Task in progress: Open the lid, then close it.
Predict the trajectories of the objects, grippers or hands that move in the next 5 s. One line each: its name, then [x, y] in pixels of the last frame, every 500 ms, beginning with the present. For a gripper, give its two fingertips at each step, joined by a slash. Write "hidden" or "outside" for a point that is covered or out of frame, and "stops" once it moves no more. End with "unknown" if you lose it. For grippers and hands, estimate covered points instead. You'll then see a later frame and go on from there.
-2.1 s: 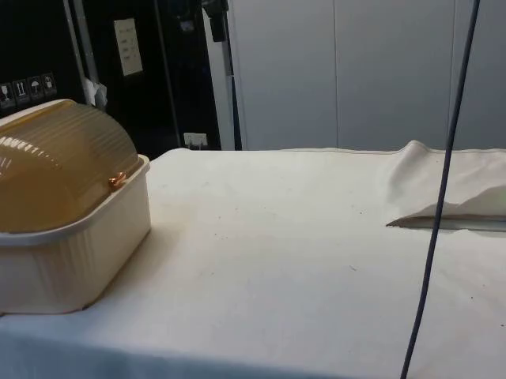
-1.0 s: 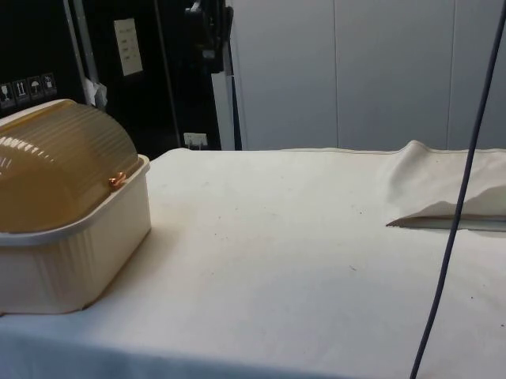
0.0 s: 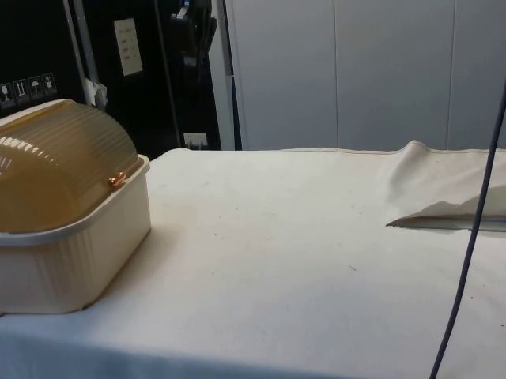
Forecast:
translucent ribbed lid: [62, 167] [62, 167] [62, 167] [62, 167] [62, 167] [62, 167] [62, 167] [62, 167] [61, 166] [58, 163] [53, 159]
black two-finger gripper: [191, 81]/[195, 80] [172, 82]/[177, 81] [161, 85]/[165, 84] [167, 101]/[172, 99] [168, 122]/[173, 120] [165, 145]/[169, 144] [149, 160]/[153, 158] [136, 173]/[140, 171] [126, 183]/[130, 180] [117, 183]/[121, 179] [107, 174]/[111, 170]

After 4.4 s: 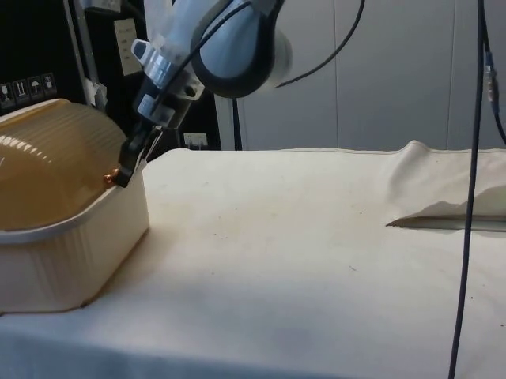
translucent ribbed lid: [58, 164] [54, 160] [50, 156] [45, 149] [41, 141] [41, 136] stops
black two-finger gripper: [119, 185]/[123, 181] [109, 176]/[113, 172] [100, 167]/[104, 163] [88, 153]/[92, 150] [70, 135]/[74, 132] [47, 123]/[51, 120] [35, 114]/[40, 111] [30, 102]/[39, 99] [20, 94]/[33, 90] [10, 103]/[26, 97] [2, 113]/[20, 105]

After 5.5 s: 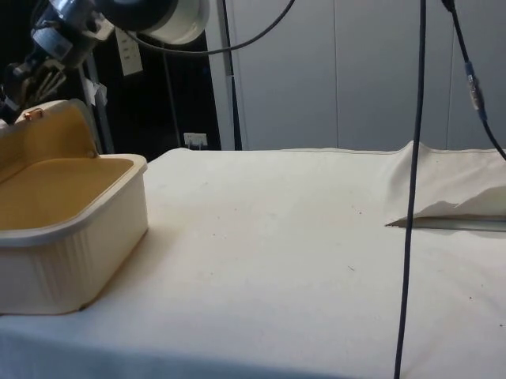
translucent ribbed lid: [41, 135] [43, 137] [43, 141] [43, 144] [43, 144] [42, 144] [42, 145] [43, 151] [55, 163] [62, 168] [62, 168]
black two-finger gripper: [6, 121]/[25, 111] [21, 126]/[41, 115] [39, 133]/[59, 122] [53, 141]/[72, 129] [61, 146]/[80, 133] [48, 145]/[68, 132] [34, 143]/[56, 131] [36, 150]/[58, 136] [51, 163]/[72, 148] [81, 166]/[99, 150] [111, 163]/[124, 150]

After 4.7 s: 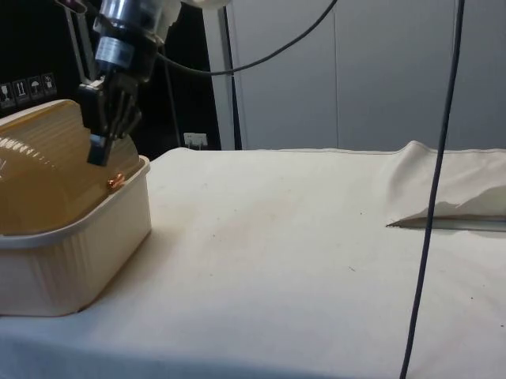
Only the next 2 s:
black two-finger gripper: [96, 164]/[112, 149] [121, 161]/[133, 151] [143, 159]/[151, 151] [162, 156]/[168, 151] [177, 154]/[181, 151]

